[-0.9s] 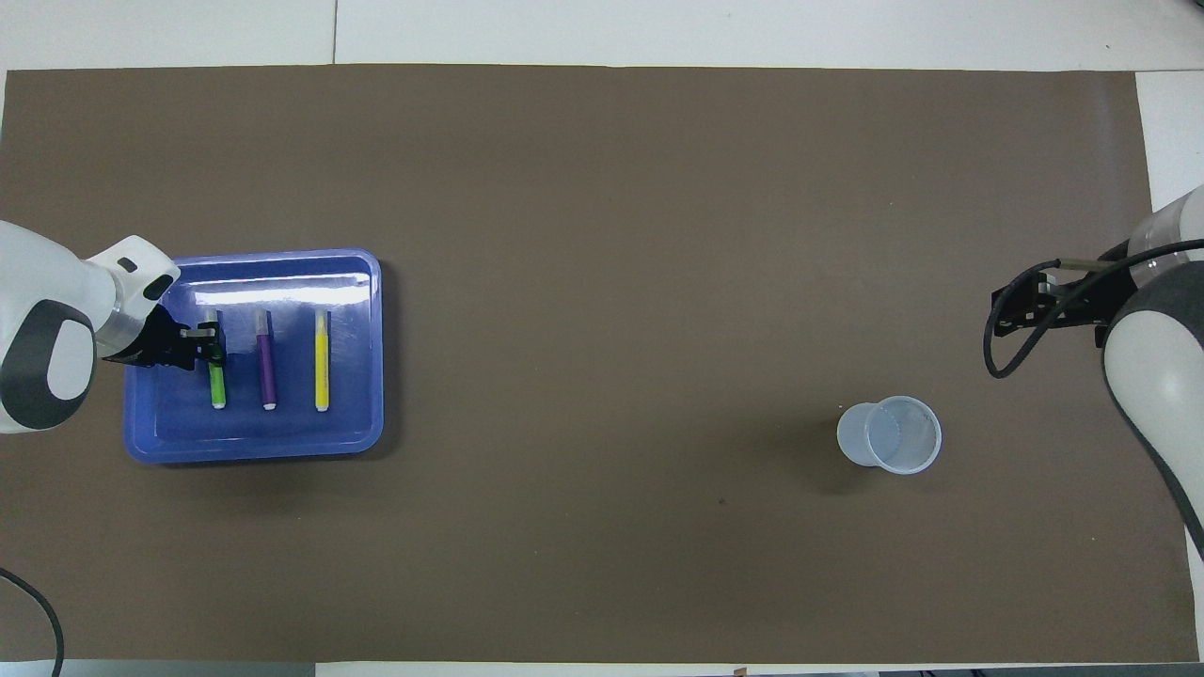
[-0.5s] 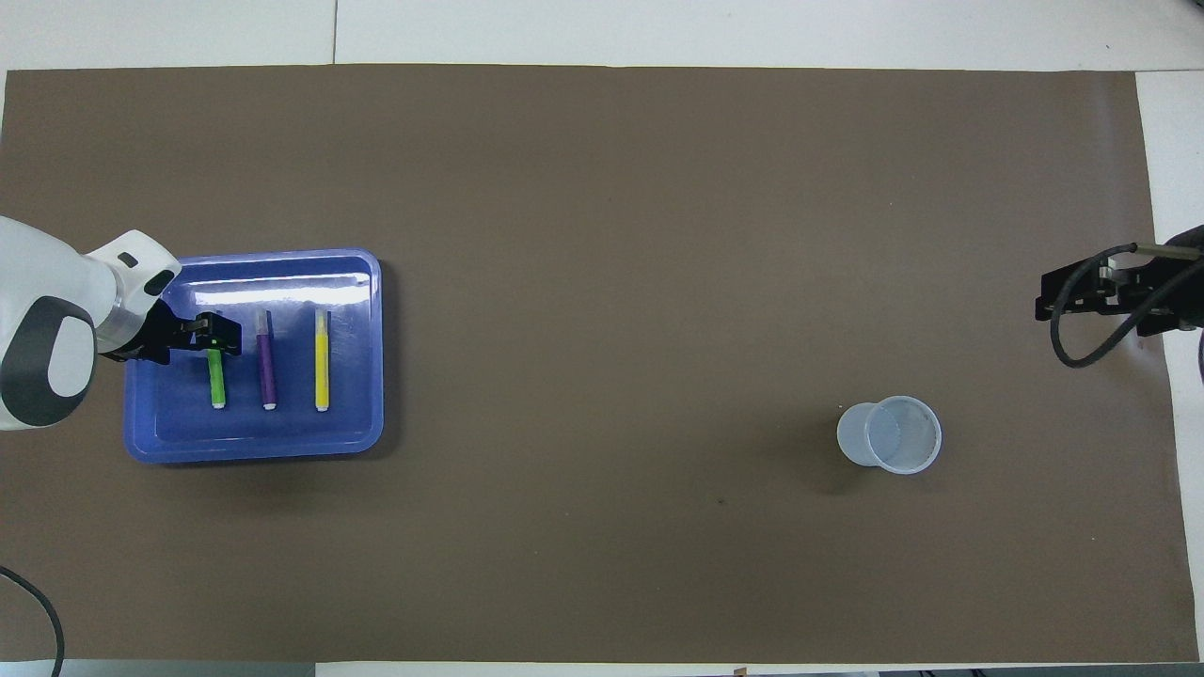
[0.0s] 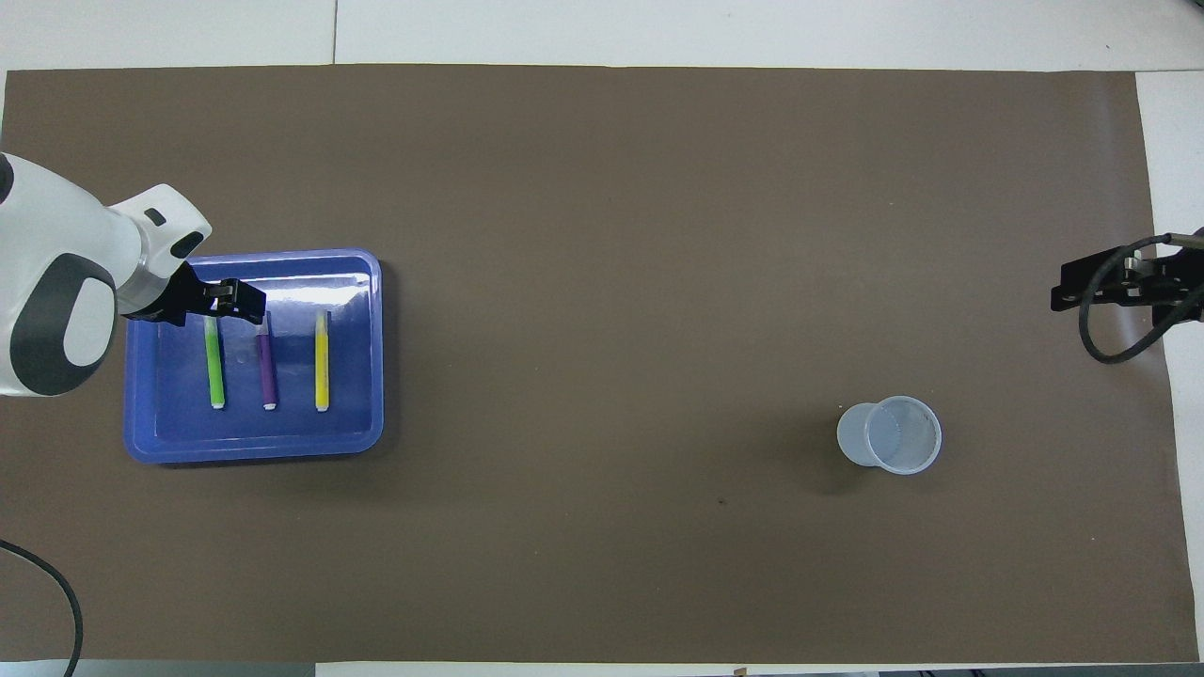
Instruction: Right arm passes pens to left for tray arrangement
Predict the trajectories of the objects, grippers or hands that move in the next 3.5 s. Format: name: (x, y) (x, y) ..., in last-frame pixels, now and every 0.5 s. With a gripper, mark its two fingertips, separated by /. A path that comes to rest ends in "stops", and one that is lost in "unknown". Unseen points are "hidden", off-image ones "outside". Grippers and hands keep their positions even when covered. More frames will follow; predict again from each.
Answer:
robot's left gripper: (251, 314)/(179, 318) (274, 308)/(199, 306) (274, 310)/(186, 304) (224, 334)/(121, 331) (227, 336)/(126, 335) (221, 315)/(118, 314) (219, 313)/(116, 312) (204, 304)/(101, 305)

